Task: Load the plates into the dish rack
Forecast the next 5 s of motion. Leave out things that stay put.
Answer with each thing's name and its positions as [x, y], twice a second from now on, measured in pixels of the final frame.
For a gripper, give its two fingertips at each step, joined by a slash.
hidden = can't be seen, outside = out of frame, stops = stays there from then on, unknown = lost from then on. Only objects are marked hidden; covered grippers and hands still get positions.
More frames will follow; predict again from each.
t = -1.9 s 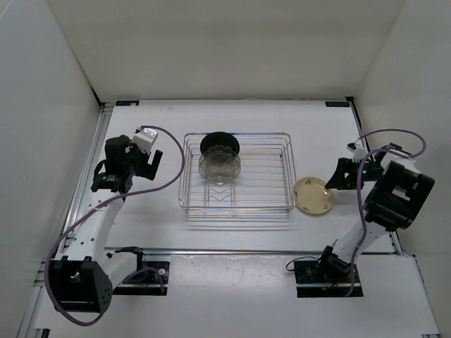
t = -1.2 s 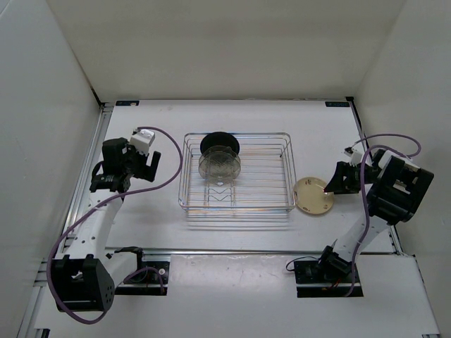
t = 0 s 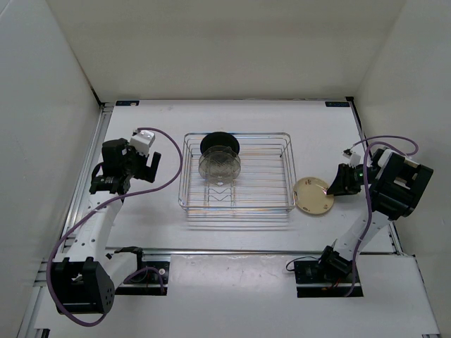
beige patterned plate: [314, 196] [314, 196] [314, 196] [313, 197] [314, 195] [350, 151] hidden hidden [243, 146] [234, 148] [225, 146]
robot's left gripper: [134, 158]/[156, 167] [133, 158]/[155, 167] [132, 158]/[154, 167] [132, 158]/[154, 167] [132, 158]/[154, 167] [132, 158]/[154, 167] [132, 157]/[155, 166] [129, 160]/[152, 169] [123, 174]/[145, 180] [123, 177]/[145, 183] [126, 179]/[147, 186]
robot's right gripper: [327, 193]/[332, 194] [327, 193]/[332, 194] [327, 194]/[331, 194] [328, 194]/[328, 194] [331, 188]/[331, 188] [367, 142]/[367, 142] [323, 79]/[323, 79] [256, 94]/[256, 94] [250, 130]/[250, 130] [241, 132]/[241, 132] [233, 131]/[233, 131]

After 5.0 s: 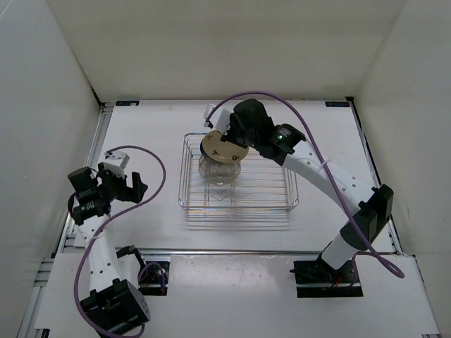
beige patterned plate: [225, 146] [222, 152] [219, 158] [218, 159] [218, 157] [219, 158] [219, 163] [219, 168] [219, 174] [218, 178] [217, 179]
robot's right gripper: [234, 131]/[234, 131] [227, 134]/[227, 134] [221, 148]/[221, 148] [223, 146]/[223, 146] [220, 141]/[220, 141] [219, 140]/[219, 140] [223, 145]/[223, 145] [227, 157]/[227, 157] [227, 163]/[227, 163] [225, 172]/[225, 172] [222, 170]/[222, 170]

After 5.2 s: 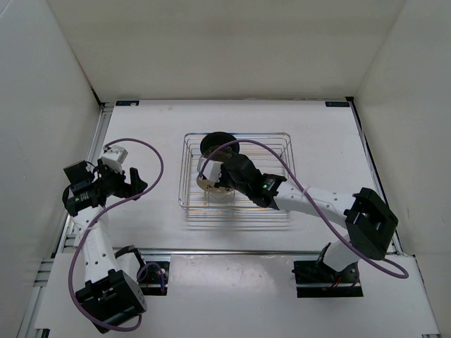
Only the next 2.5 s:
robot's left gripper: [126, 176]/[146, 183] [126, 176]/[146, 183] [126, 176]/[147, 183] [128, 172]/[147, 178] [125, 160]/[143, 165] [136, 155]/[155, 160]
robot's right gripper: [223, 168]/[223, 168] [222, 171]/[224, 164] [234, 138]/[244, 121] [306, 115]/[333, 104] [323, 145]/[349, 143] [329, 151]/[355, 151]

